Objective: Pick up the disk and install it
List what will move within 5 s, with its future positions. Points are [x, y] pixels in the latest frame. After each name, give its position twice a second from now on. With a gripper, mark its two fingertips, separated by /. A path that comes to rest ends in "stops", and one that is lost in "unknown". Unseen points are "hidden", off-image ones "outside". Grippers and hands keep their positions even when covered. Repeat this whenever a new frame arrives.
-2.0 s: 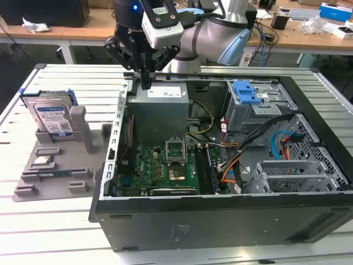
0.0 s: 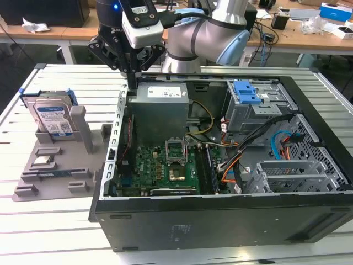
black two-finger gripper: [131, 89]/[135, 89] [129, 89]/[134, 89] [127, 89]/[132, 89] [126, 89]/[130, 89] [124, 89]/[129, 89] [121, 89]/[125, 89] [116, 89]/[120, 89] [111, 89]/[115, 89] [106, 89]/[111, 89] [102, 89]/[106, 89] [98, 89]/[102, 89]

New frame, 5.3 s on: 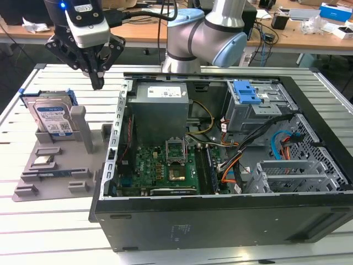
black two-finger gripper: [95, 89]/[100, 89] [90, 89]/[94, 89] [84, 89]/[89, 89] [78, 89]/[83, 88] [74, 89]/[79, 88] [70, 89]/[74, 88] [65, 89]/[70, 88] [60, 89]/[65, 88] [56, 89]/[60, 88] [51, 89]/[56, 88] [47, 89]/[51, 88]

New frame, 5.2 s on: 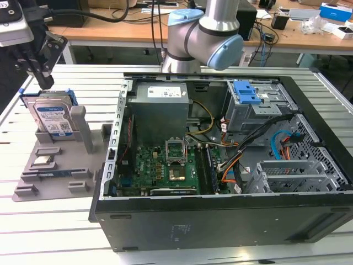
black two-finger gripper: [45, 89]/[49, 88] [40, 89]/[44, 88] [35, 89]/[39, 88] [30, 89]/[34, 88] [25, 89]/[30, 88] [20, 89]/[24, 88] [14, 89]/[18, 88] [8, 89]/[12, 88] stops

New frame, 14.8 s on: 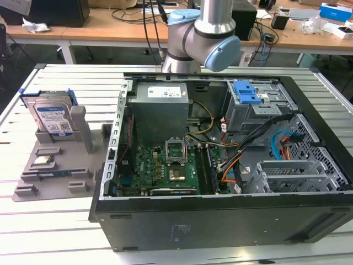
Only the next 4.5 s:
black two-finger gripper: [6, 90]/[9, 87] [6, 90]/[9, 87] [6, 90]/[9, 87] [6, 90]/[9, 87] [6, 90]/[9, 87] [7, 90]/[9, 87] [8, 88]/[10, 85] [9, 86]/[12, 83] [11, 84]/[13, 80] [12, 81]/[14, 78]

